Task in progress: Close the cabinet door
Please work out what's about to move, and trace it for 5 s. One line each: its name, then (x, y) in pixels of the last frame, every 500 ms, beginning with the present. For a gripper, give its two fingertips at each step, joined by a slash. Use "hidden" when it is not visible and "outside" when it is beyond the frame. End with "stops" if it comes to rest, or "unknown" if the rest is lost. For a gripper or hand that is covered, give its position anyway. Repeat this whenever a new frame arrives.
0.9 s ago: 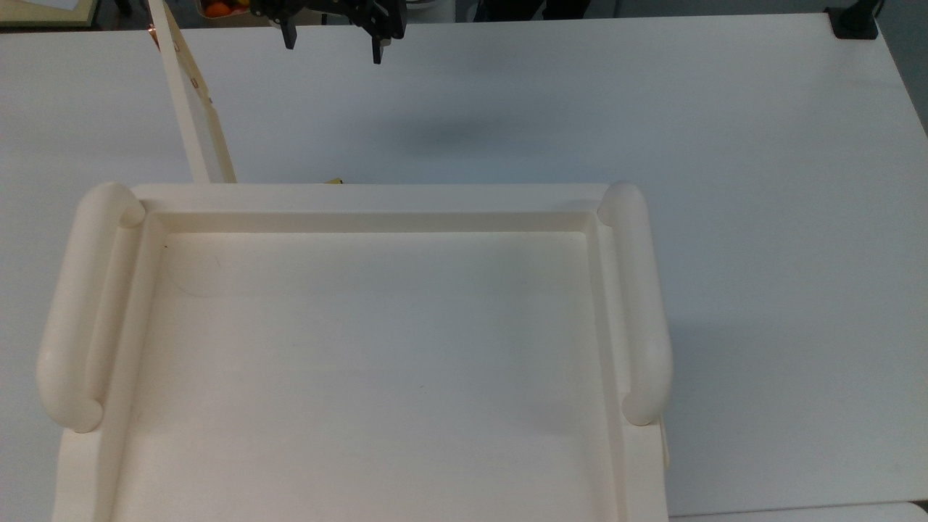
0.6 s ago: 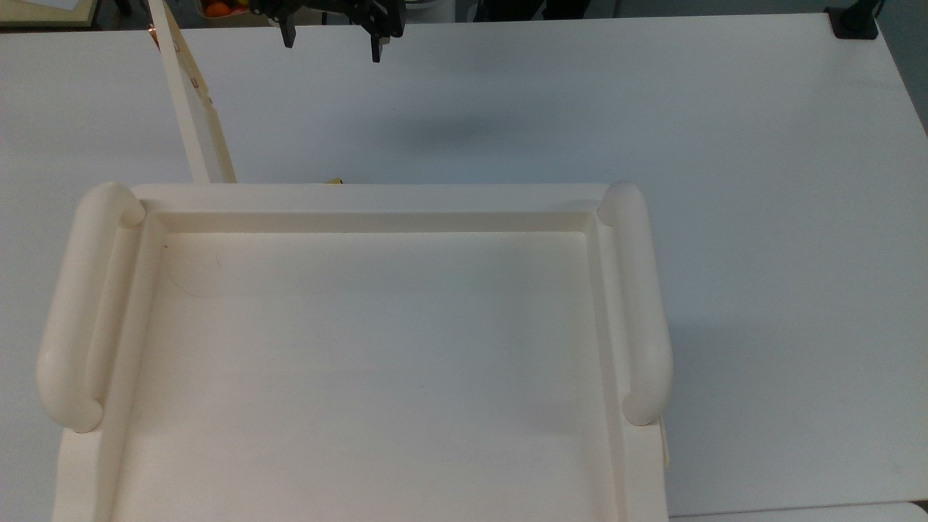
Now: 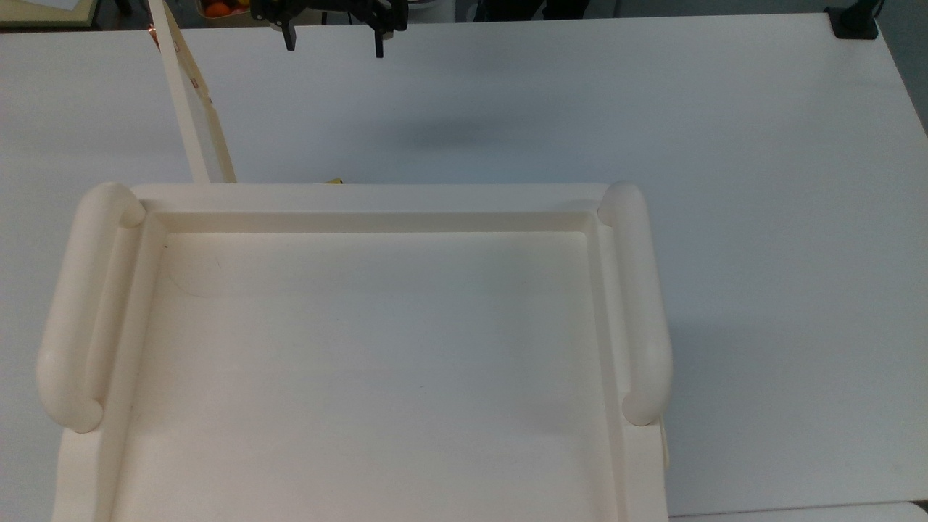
white cabinet door: (203, 136) (203, 136) (203, 136) (203, 136) (203, 136) (203, 136) (204, 136) (211, 136) (290, 150) (364, 202) hidden
gripper: (298, 49)/(378, 54) (310, 54)/(370, 58) (340, 60)/(342, 60) (336, 53)/(336, 53) (278, 9)/(279, 9) outside (47, 72)/(48, 72) (92, 121)/(93, 122) (231, 155)/(232, 156) (348, 175)/(349, 175) (394, 234)/(394, 234)

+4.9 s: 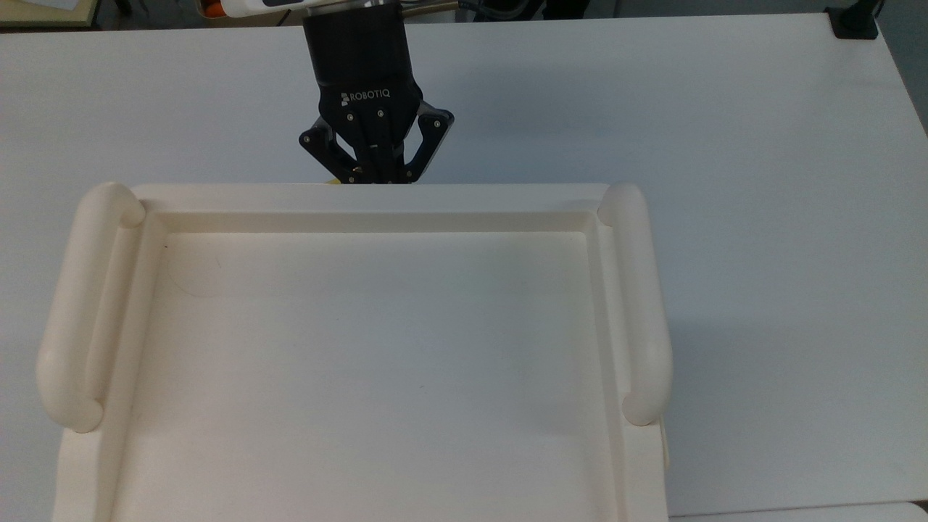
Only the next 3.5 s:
gripper: (395, 225)/(396, 225) (382, 239)/(383, 239) (380, 243)/(381, 243) (395, 237)/(396, 237) (382, 123)/(383, 123) (368, 58)/(369, 58) (338, 48)/(363, 50) (308, 37)/(388, 42)

